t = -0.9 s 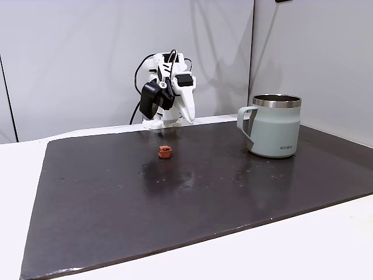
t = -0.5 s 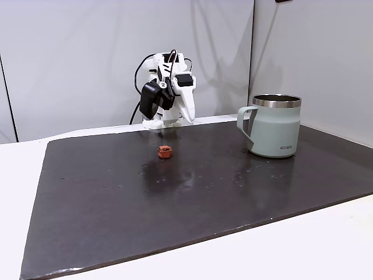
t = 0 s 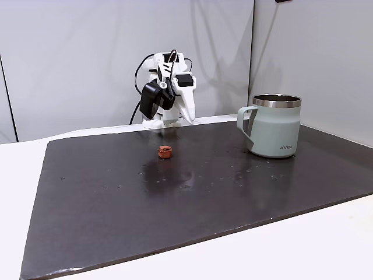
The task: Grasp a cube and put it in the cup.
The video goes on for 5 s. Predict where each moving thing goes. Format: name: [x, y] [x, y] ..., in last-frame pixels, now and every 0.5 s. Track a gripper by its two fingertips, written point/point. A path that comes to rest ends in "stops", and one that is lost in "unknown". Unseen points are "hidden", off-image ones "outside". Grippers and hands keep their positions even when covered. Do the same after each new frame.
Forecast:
small red-orange cube: [165, 152] [165, 152] [165, 152] [165, 152] [165, 152] [165, 152] [164, 152] [161, 151] [158, 150] [161, 113] [169, 79]
white robot gripper: [190, 122]/[192, 123] [178, 89]/[181, 90] [159, 95]/[162, 96] [161, 108]/[167, 110] [162, 121]/[173, 124] [162, 134]/[176, 138] [160, 147]/[173, 153] [157, 149]/[169, 157] [155, 148]/[165, 156] [158, 111]/[168, 117] [166, 77]/[177, 82]

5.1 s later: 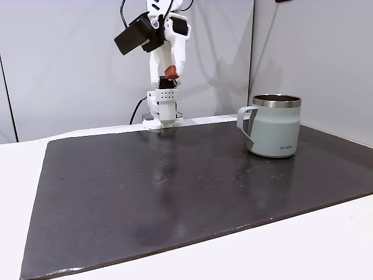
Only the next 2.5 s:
small red-orange cube: [171, 72] [218, 65] [257, 70] [275, 76] hidden hidden
white robot gripper: [167, 71]/[179, 75] [212, 64]/[227, 67] [250, 71]/[267, 72] [267, 77]/[285, 77] [270, 82]/[289, 79] [268, 90]/[291, 83]

